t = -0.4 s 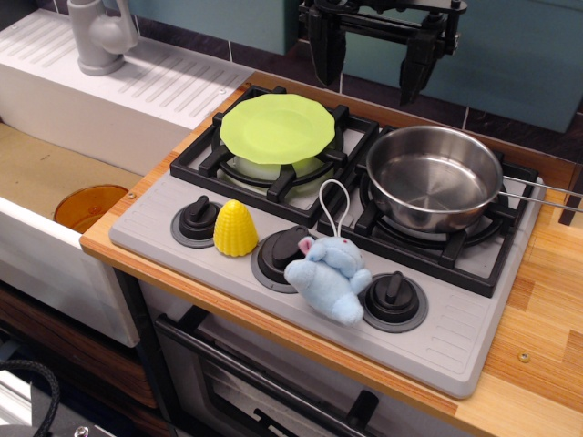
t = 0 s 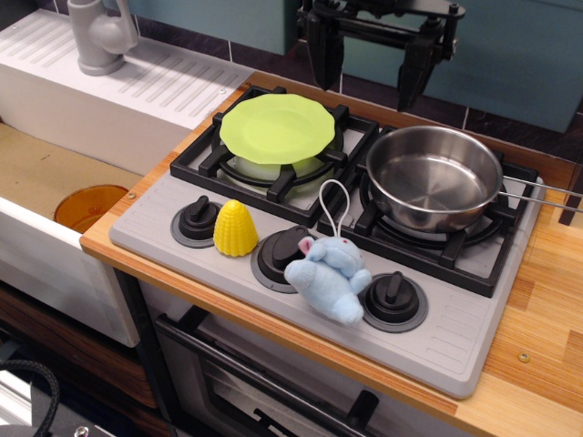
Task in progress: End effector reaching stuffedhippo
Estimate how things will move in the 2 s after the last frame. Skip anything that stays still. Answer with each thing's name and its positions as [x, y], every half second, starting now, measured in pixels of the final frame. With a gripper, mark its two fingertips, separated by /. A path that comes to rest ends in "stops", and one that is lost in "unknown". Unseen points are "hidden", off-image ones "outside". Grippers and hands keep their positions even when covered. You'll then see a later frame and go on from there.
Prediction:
black robot gripper: [324, 90]/[404, 111] [323, 160]/[402, 185] [298, 221]/[375, 250] [300, 240]/[377, 269] [302, 259]/[379, 288]

